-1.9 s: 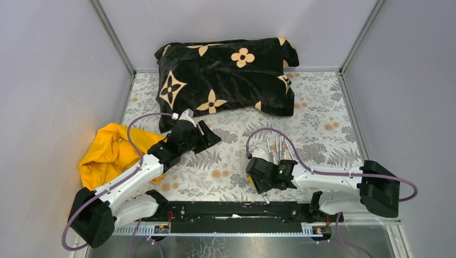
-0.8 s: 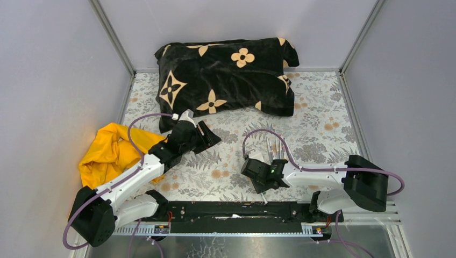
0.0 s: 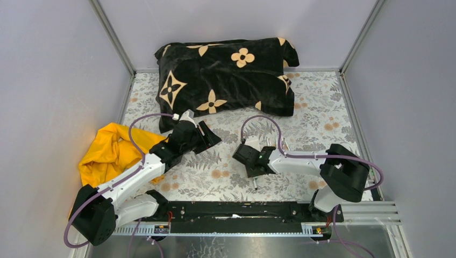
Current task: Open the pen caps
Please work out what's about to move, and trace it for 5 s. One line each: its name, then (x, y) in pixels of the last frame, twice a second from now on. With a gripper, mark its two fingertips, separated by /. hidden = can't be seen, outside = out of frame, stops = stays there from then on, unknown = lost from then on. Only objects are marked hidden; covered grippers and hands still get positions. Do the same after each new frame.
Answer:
white pen with green tip: hidden hidden hidden hidden (260, 161) (259, 160) (256, 158) (251, 158) (246, 159) (241, 159) (240, 159)
yellow cloth: (118, 161) (118, 161) (118, 161) (118, 161) (118, 161) (117, 165) (115, 174) stops
robot's left gripper: (211, 144)/(221, 139) (211, 144)/(221, 139) (211, 145)/(221, 140) (211, 145)/(221, 140) (211, 145)/(221, 139) (210, 146)/(221, 140) (216, 147)/(228, 140) (226, 147)/(237, 141) (230, 149)/(241, 142) (233, 148)/(242, 143) (236, 146)/(241, 142)
robot's right gripper: (251, 172)/(255, 171) (249, 169)/(257, 167) (249, 164)/(257, 163) (255, 164)/(261, 163) (257, 166)/(261, 165) (259, 165)/(260, 165) (257, 162)/(258, 162) (249, 165)/(250, 165) (242, 164)/(243, 164) stops

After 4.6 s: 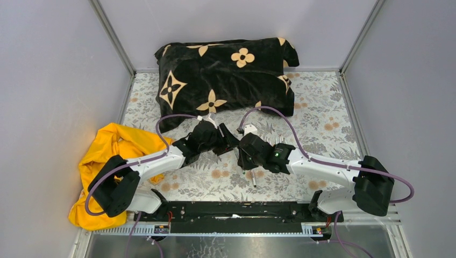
robot's left gripper: (234, 148)/(242, 143) (236, 146)/(240, 143) (238, 145)/(238, 145) (237, 144)/(237, 144) (235, 146)/(235, 146) (235, 148)/(235, 148) (236, 146)/(237, 146) (237, 146)/(237, 145) (239, 145)/(239, 145) (237, 142)/(238, 141) (232, 136)/(232, 136)

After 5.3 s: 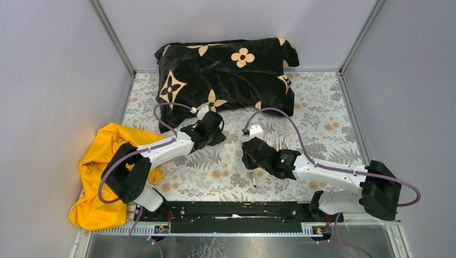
white pen with green tip: (249, 158) (258, 157) (259, 156) (260, 156) (263, 154) (271, 152) stops
robot's left gripper: (223, 138)/(223, 137) (222, 138)/(222, 137) (211, 137)/(213, 136) (211, 137)/(215, 136) (209, 138)/(216, 136) (209, 137)/(218, 133) (210, 134)/(219, 130) (211, 133)/(221, 128) (214, 140)/(225, 135) (215, 143)/(226, 138) (216, 143)/(227, 138)
robot's right gripper: (243, 159)/(245, 158) (254, 156)/(256, 156) (257, 156)/(259, 155) (258, 157)/(260, 156) (262, 156)/(264, 156) (266, 153)/(268, 152) (264, 152)/(268, 151) (264, 150)/(270, 149) (255, 154)/(263, 152) (250, 171)/(258, 168) (249, 174)/(256, 172)

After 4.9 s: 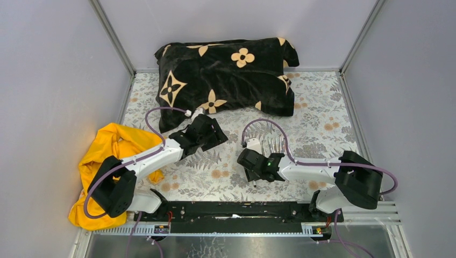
white pen with yellow tip: (252, 173) (252, 173) (251, 173) (249, 172) (244, 168) (240, 165) stops
robot's left gripper: (215, 143)/(227, 138) (216, 143)/(227, 138) (217, 145)/(229, 139) (228, 148)/(239, 142) (234, 150)/(243, 144) (236, 149)/(243, 144) (237, 151)/(241, 148) stops
robot's right gripper: (249, 174)/(257, 171) (250, 175)/(255, 174) (252, 175)/(252, 175) (248, 172)/(248, 172) (243, 167)/(243, 167) (240, 165)/(240, 165) (239, 164)/(239, 164) stops

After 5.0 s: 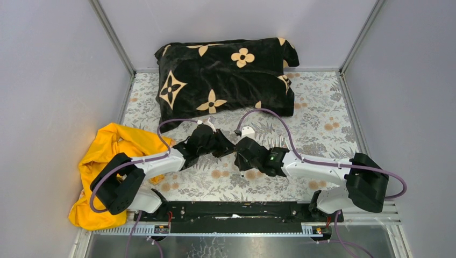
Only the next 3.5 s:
white pen with yellow tip: (239, 163) (239, 160) (240, 161) (244, 170) (250, 165) (256, 160) (258, 159) (260, 158)
yellow pen cap: (235, 150) (235, 148) (231, 143) (222, 133) hidden (212, 136) stops
robot's left gripper: (237, 149)/(238, 148) (236, 143)/(237, 142) (236, 143)/(237, 143) (222, 131)/(223, 130) (217, 129)/(218, 128) (209, 136)/(211, 135) (208, 137)/(212, 134) (204, 135)/(215, 129)
robot's right gripper: (237, 162)/(237, 162) (237, 158)/(237, 158) (237, 158)/(237, 158) (243, 169)/(243, 169) (249, 164)/(249, 164) (257, 160)/(257, 160) (258, 158)/(259, 158) (258, 156)/(264, 155)

